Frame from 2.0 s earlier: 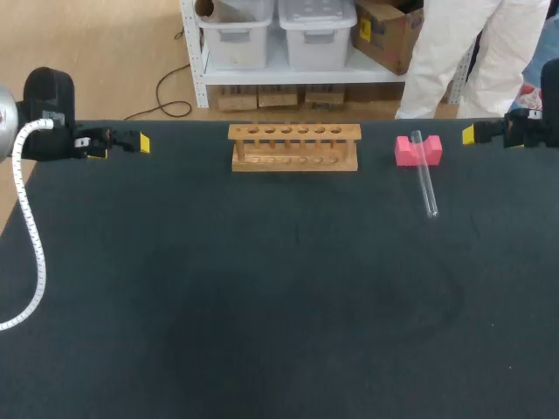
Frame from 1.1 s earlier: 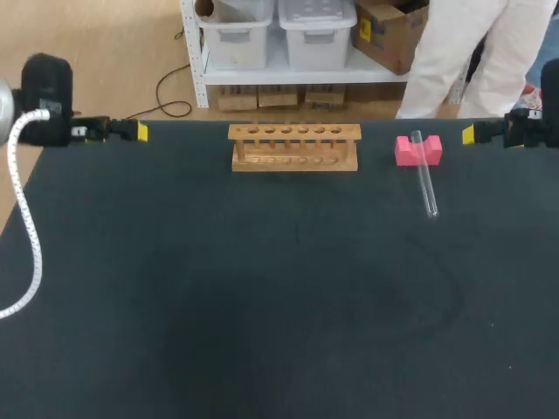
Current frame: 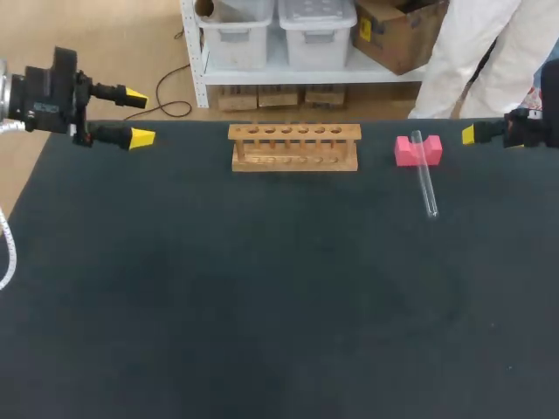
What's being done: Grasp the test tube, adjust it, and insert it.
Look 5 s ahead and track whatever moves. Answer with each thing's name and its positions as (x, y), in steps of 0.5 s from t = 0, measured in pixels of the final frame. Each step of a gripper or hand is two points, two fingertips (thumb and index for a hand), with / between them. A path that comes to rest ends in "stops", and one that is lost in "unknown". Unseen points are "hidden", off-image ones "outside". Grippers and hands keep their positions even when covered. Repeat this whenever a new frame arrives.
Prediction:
robot's left gripper: (142, 104)/(148, 137) (168, 112)/(172, 143) (175, 113)/(179, 143) stops
robot's right gripper: (467, 139)/(506, 142) (467, 139)/(506, 142) (467, 139)/(506, 142) (467, 139)/(506, 142) (468, 133)/(509, 133) (448, 141)/(492, 134) (430, 159)/(477, 150) (415, 172)/(463, 163) (406, 176)/(453, 168) (405, 178)/(451, 174) (412, 181)/(443, 179)

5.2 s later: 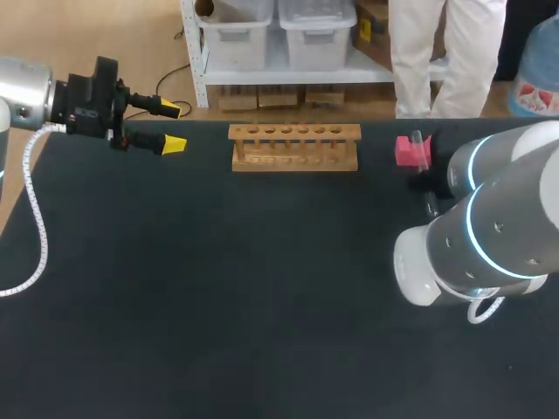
clear glass test tube: (425, 174) (427, 173) (430, 169) (413, 152) (375, 146) (345, 146) (337, 144) (334, 142) (332, 145) (332, 148) (335, 142)
robot's right gripper: (417, 183)/(438, 181) (423, 184)/(434, 183) (427, 179)/(437, 178) (411, 162)/(422, 161) (371, 154)/(383, 154) (336, 158)/(348, 158) (334, 148)/(345, 148) (330, 151)/(341, 151) (328, 157)/(339, 156) stops

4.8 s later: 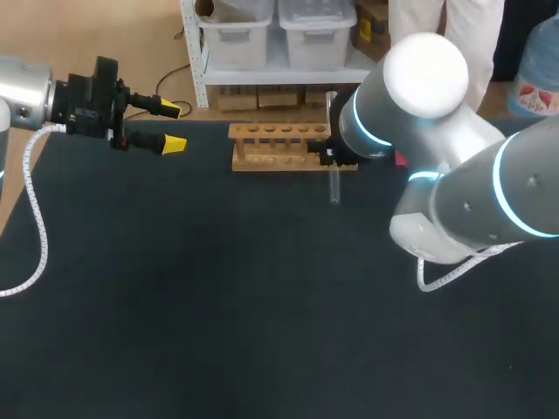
clear glass test tube: (334, 148) (336, 130) (344, 116) stops
hand on the left: outside outside outside outside outside outside outside (328, 68)/(312, 117) (337, 96)/(338, 144) (339, 105)/(333, 143) (335, 78)/(315, 104)
hand on the right: outside outside outside outside outside outside outside (528, 51)/(533, 63) outside outside (499, 62)/(505, 76)
robot's right gripper: (328, 163)/(339, 163) (332, 146)/(343, 147) (341, 133)/(352, 132) stops

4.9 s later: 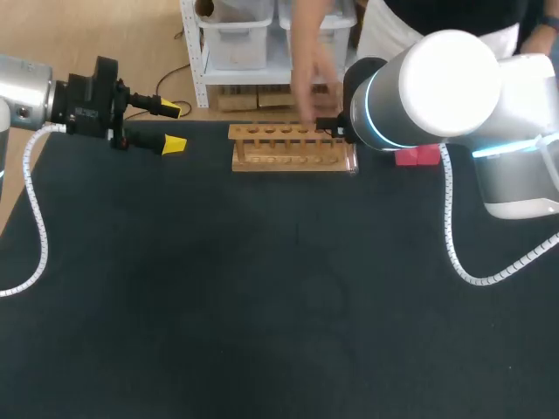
clear glass test tube: (344, 116) (344, 117) (340, 122) (327, 130) (320, 132) (320, 136) (319, 140) (319, 141) (317, 134) (316, 126) (317, 119)
hand on the left: (336, 100)/(310, 127) (333, 12)/(328, 35) outside outside outside outside outside outside outside outside outside
hand on the right: (512, 74)/(517, 91) (462, 25)/(470, 33) outside outside outside outside outside outside outside outside outside
robot's right gripper: (342, 132)/(353, 132) (342, 132)/(353, 132) (338, 137)/(349, 137) (325, 147)/(336, 146) (318, 149)/(328, 148) (317, 153)/(328, 153) (317, 157)/(327, 157) (316, 160)/(326, 159) (314, 150)/(325, 150) (313, 139)/(324, 139) (312, 136)/(324, 135)

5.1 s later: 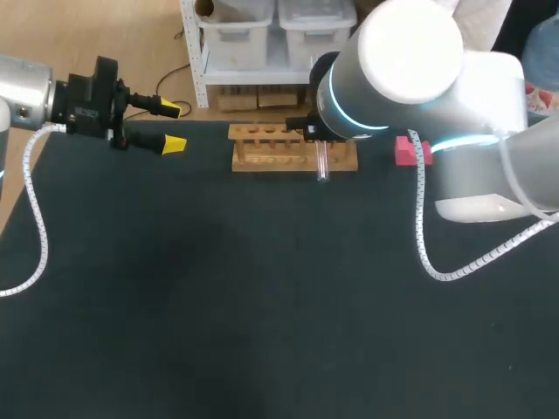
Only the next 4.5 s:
clear glass test tube: (318, 119) (319, 110) (320, 93) (322, 84) (324, 75) (327, 74) (325, 77) (330, 79) (327, 89) (322, 105)
robot's right gripper: (314, 136)/(325, 135) (315, 136)/(326, 135) (307, 113)/(319, 114) (308, 99)/(319, 100) (316, 88)/(327, 90) (321, 84)/(332, 85) (319, 89)/(330, 90) (319, 94)/(330, 94) (318, 106)/(328, 107) (315, 120)/(326, 121)

